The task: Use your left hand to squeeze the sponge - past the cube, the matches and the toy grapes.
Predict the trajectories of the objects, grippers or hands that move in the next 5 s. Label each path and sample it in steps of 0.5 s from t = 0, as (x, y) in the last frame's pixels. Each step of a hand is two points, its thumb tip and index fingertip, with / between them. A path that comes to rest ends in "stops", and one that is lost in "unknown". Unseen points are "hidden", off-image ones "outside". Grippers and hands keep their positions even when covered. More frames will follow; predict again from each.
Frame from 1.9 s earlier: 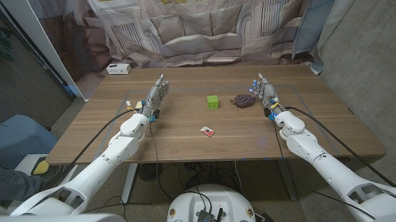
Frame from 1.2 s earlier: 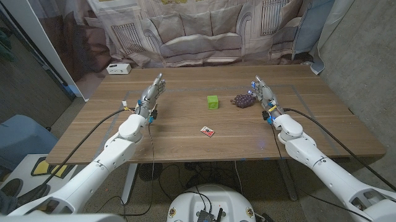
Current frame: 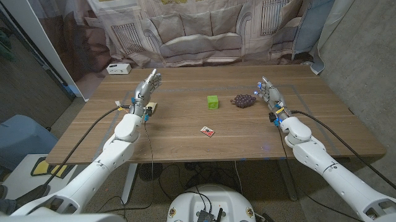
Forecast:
left robot hand: (155, 69)/(160, 74) (147, 71)/(146, 75) (142, 73)/(136, 75) (143, 78)/(133, 76) (143, 84)/(131, 78) (144, 88)/(132, 80) (147, 91)/(135, 82) (148, 94)/(139, 84) (147, 99)/(139, 87) (147, 104)/(139, 91) (147, 107)/(140, 93)

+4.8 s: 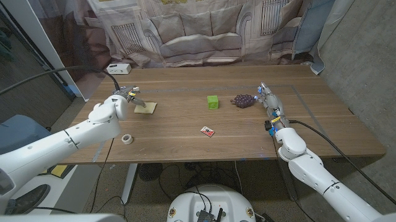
pale yellow sponge: (145, 107) (145, 107) (145, 107) (146, 107) (146, 108) (146, 108) (147, 106) (147, 105) (147, 104) (146, 102) (144, 98)
left robot hand: (146, 107)/(139, 93) (148, 108)/(141, 95) (151, 109)/(143, 97) (152, 109)/(144, 99) (151, 110)/(145, 100) (152, 111)/(146, 101) (151, 110)/(146, 101) (150, 108)/(147, 101) (149, 107)/(146, 100) (148, 104)/(145, 98) (145, 100)/(143, 94)

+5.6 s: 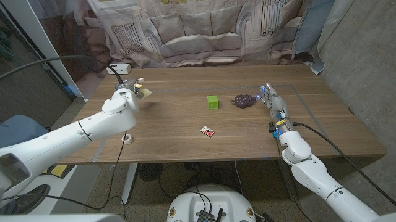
pale yellow sponge: (142, 93) (142, 86) (143, 84) (146, 85) (149, 88) (151, 89) (153, 88) (153, 86) (154, 85) stops
left robot hand: (142, 96)/(140, 89) (142, 89)/(140, 82) (143, 86)/(141, 80) (146, 86)/(144, 80) (149, 89)/(148, 82) (151, 89)/(151, 83) (152, 88)/(152, 82) (153, 87)/(152, 80) stops

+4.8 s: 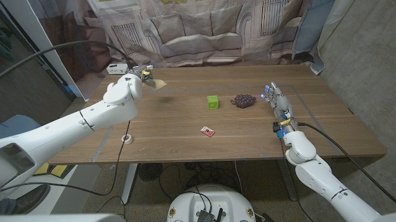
pale yellow sponge: (156, 84) (157, 84) (156, 85) (157, 86) (158, 86) (161, 86) (161, 87) (161, 90) (160, 92) (161, 95) (163, 99)
left robot hand: (155, 86)/(153, 79) (155, 85)/(155, 78) (155, 86)/(156, 79) (156, 86)/(158, 79) (157, 86)/(159, 80) (159, 87)/(160, 80) (159, 89)/(159, 81) (159, 91)/(159, 83) (159, 93)/(158, 86) (160, 97)/(159, 89) (162, 100)/(161, 93)

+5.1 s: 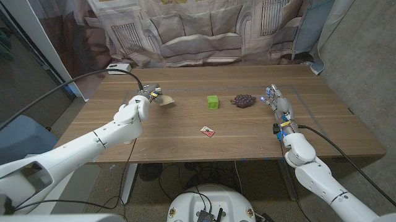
left robot hand: (162, 101)/(161, 94) (161, 105)/(160, 97) (161, 107)/(159, 99) (162, 108)/(159, 99) (164, 107)/(159, 98) (165, 105)/(159, 95) (166, 101)/(158, 92) (167, 96)/(157, 88) (169, 89)/(157, 83) (171, 82)/(160, 80) (173, 78)/(164, 78)

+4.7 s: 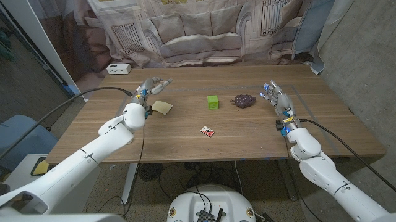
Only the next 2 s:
left robot hand: (172, 80)/(161, 80) (173, 76)/(166, 78) (170, 73)/(166, 76) (169, 74)/(167, 79) (170, 73)/(170, 80)
right robot hand: (272, 81)/(265, 86) (273, 81)/(267, 86) (270, 80)/(264, 84) (267, 78)/(262, 82) (265, 76)/(261, 80)

